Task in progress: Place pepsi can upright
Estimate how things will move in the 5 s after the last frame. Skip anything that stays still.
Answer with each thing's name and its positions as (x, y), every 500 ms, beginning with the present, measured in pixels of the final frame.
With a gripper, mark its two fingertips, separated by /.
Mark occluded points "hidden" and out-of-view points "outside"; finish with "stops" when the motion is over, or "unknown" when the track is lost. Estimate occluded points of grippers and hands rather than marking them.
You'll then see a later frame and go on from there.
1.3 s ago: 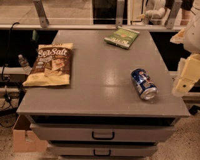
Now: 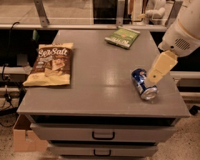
blue pepsi can: (144, 84) (144, 84) (144, 84) (144, 84) (146, 84) (146, 81) (144, 72) (144, 59) (144, 51) (144, 46) (139, 38)
robot gripper: (148, 84)/(160, 49) (136, 82)/(154, 55) (124, 81)/(148, 61) (124, 84)/(150, 71) (130, 83)/(145, 75) (130, 79)/(144, 70) (129, 68)/(141, 60) (128, 53)/(138, 45) (127, 45)/(135, 36) (128, 41)/(133, 31) (126, 34)/(129, 22)

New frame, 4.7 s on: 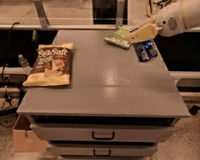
blue pepsi can: (143, 45) (137, 35) (133, 36) (130, 44) (129, 48) (130, 52) (130, 55) (131, 57) (132, 60) stops
robot gripper: (128, 39)/(133, 29) (125, 31)/(126, 19) (123, 34)/(123, 20) (122, 42)/(122, 27) (123, 47)/(122, 32) (124, 50)/(123, 36) (125, 53)/(124, 40) (131, 60)/(127, 36) (137, 66)/(131, 32) (155, 62)/(153, 29) (188, 57)/(192, 25)

